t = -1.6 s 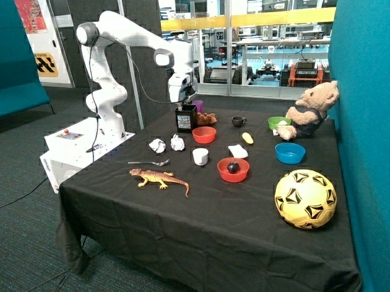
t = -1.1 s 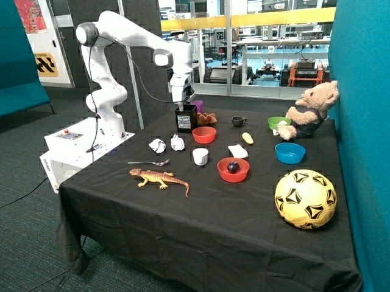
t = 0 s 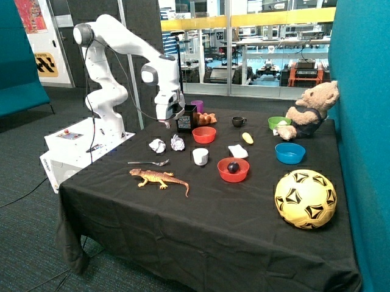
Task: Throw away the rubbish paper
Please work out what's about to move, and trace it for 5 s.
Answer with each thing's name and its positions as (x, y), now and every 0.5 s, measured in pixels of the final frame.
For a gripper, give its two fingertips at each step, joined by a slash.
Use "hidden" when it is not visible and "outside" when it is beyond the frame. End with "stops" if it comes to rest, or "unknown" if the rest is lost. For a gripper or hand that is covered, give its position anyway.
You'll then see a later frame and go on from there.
crumpled white paper ball: (177, 143) (177, 143) (177, 143) (177, 143) (177, 143) (179, 142) (182, 131) (184, 107) (185, 99) stops
gripper: (170, 128)/(177, 122) (169, 136)/(177, 129) (170, 142)/(177, 136) (172, 144)/(179, 139) (175, 147)/(181, 142) (179, 145)/(180, 144) (181, 134)/(183, 132) (186, 110)/(186, 109) (187, 102)/(186, 101) stops

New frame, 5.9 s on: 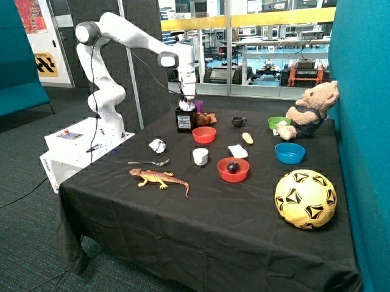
gripper: (190, 105)/(188, 102) (191, 105)/(189, 101) (183, 111)/(185, 106) (170, 119)/(176, 113) (159, 127)/(168, 121) (155, 135)/(164, 128) (153, 141)/(162, 134) (154, 143)/(162, 137) (155, 146)/(163, 140) (158, 147)/(165, 141) (161, 145)/(162, 144)

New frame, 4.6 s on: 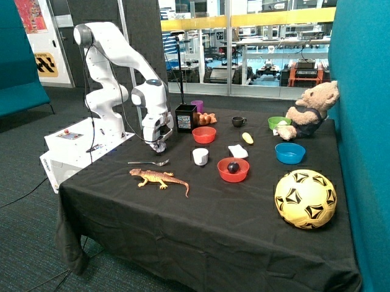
crumpled white paper ball: (158, 146) (157, 145) (158, 143) (159, 136) (164, 125) (172, 112) (180, 105) (186, 103) (188, 105) (186, 112) (186, 114)
gripper: (158, 148)/(165, 141) (161, 145)/(162, 144) (162, 143)/(163, 143) (164, 135)/(164, 135) (169, 124)/(169, 123) (180, 108)/(180, 108) (187, 101)/(187, 101) (192, 100)/(192, 100) (193, 103)/(193, 103) stops

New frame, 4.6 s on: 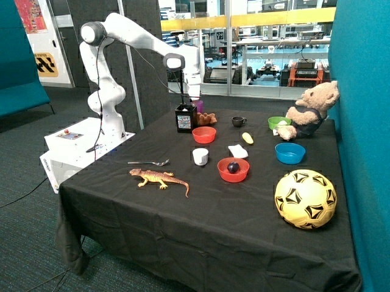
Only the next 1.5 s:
gripper: (195, 106)/(193, 102) (195, 104)/(193, 100) (187, 102)/(186, 99) unknown

